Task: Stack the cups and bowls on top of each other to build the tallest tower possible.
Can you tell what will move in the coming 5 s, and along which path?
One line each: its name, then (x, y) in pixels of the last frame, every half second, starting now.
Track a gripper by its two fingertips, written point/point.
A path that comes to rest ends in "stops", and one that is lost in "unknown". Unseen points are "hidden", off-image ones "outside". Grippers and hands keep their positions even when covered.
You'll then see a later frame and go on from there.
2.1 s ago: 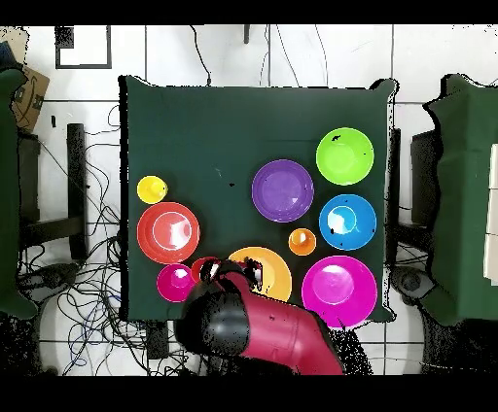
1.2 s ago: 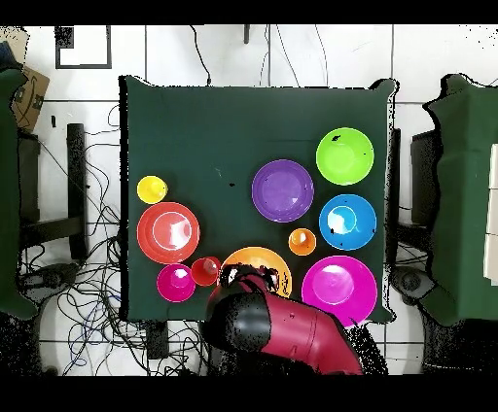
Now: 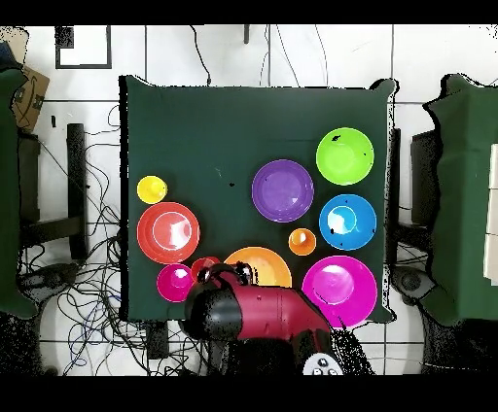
gripper: (222, 264)/(238, 262) (213, 271)/(229, 268) (212, 269)/(228, 266) (216, 256)/(231, 256) (223, 257)/(239, 261) (232, 255)/(247, 260) (232, 247)/(248, 250) (203, 237)/(219, 232) (169, 242)/(182, 233) (158, 254)/(170, 242) (157, 256)/(169, 244)

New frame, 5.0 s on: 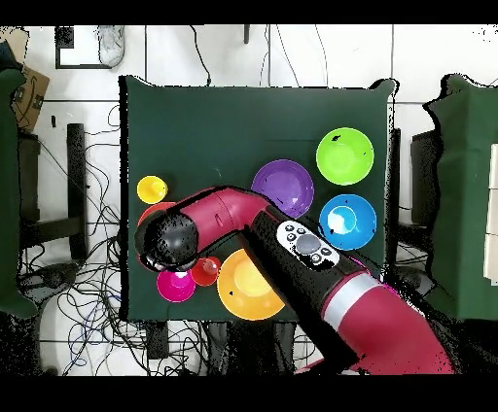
gripper: (157, 256)/(169, 244) (162, 256)/(173, 243) (177, 256)/(187, 243) (185, 268)/(195, 254) (188, 272)/(198, 259) (185, 276)/(194, 262) (181, 275)/(190, 261) (182, 277)/(190, 263) (187, 281)/(194, 267) (188, 284)/(196, 271) (185, 286)/(193, 273)

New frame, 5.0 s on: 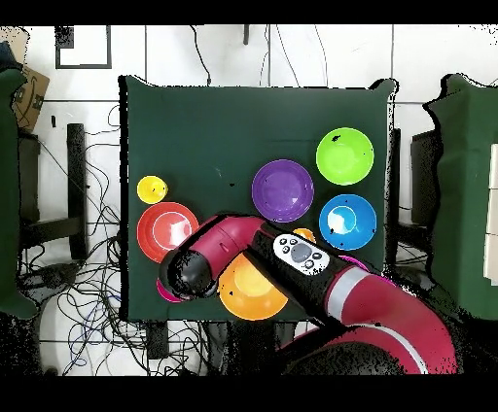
gripper: (185, 287)/(192, 273) (182, 287)/(189, 273) (175, 290)/(182, 276) (170, 302)/(176, 288) (172, 307)/(179, 292) (172, 307)/(179, 293) (173, 313)/(180, 299) (179, 319)/(184, 305) stops

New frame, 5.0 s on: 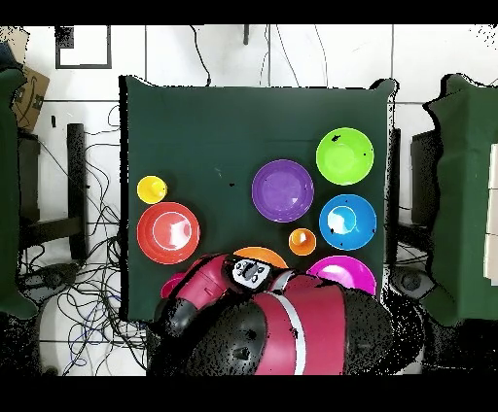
pink cup: (180, 291) (179, 289) (178, 285) (178, 284) (178, 285) (177, 285) (177, 285) (177, 285) hidden hidden (182, 278)
gripper: (178, 320)/(184, 306) (177, 319)/(182, 305) (176, 316)/(180, 302) (176, 315)/(180, 301) (177, 315)/(181, 301) (178, 314)/(182, 300) (178, 314)/(182, 300) (177, 314)/(182, 300) (178, 307)/(179, 306) (178, 306)/(178, 306) (176, 302)/(176, 301)

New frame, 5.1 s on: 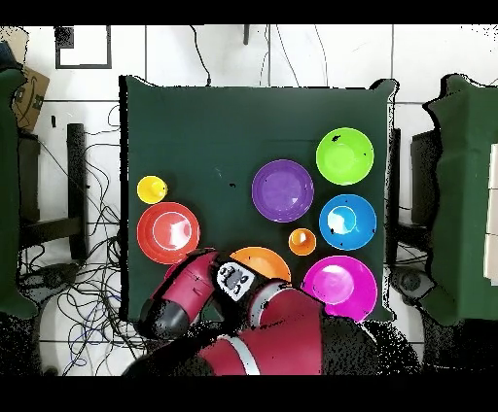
pink cup: (182, 278) (178, 272) (163, 266) (160, 264) (169, 262) (177, 256) (187, 243) (194, 230) (198, 220) (203, 213) (210, 207)
red cup: (208, 262) (212, 253) (218, 241) (219, 237) (219, 237) (219, 237) (219, 237) (219, 237) (219, 237) (219, 237) hidden
gripper: (176, 299)/(176, 299) (166, 291)/(166, 291) (150, 287)/(150, 287) (154, 287)/(154, 287) (160, 283)/(160, 283) (166, 276)/(166, 276) (178, 265)/(178, 265) (184, 250)/(184, 250) (188, 240)/(188, 240) (199, 230)/(199, 230) (202, 227)/(202, 227)

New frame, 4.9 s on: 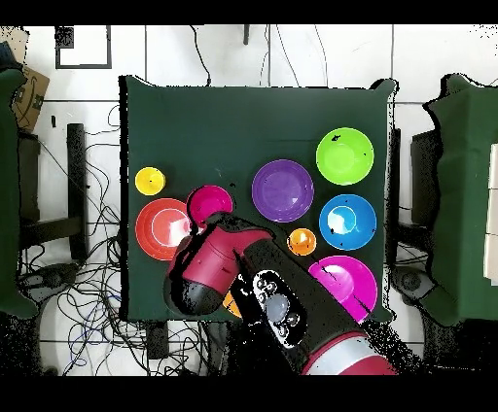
pink cup: (210, 207) (210, 205) (216, 203) (229, 198) (226, 194) (215, 192) (218, 189) (225, 185) (221, 183) (219, 182) (229, 183)
gripper: (202, 228)/(202, 228) (202, 228)/(202, 228) (206, 224)/(206, 224) (221, 218)/(221, 218) (219, 214)/(219, 214) (207, 213)/(207, 213) (214, 210)/(214, 210) (221, 206)/(221, 206) (216, 202)/(216, 202) (215, 203)/(215, 203) (226, 203)/(226, 203)

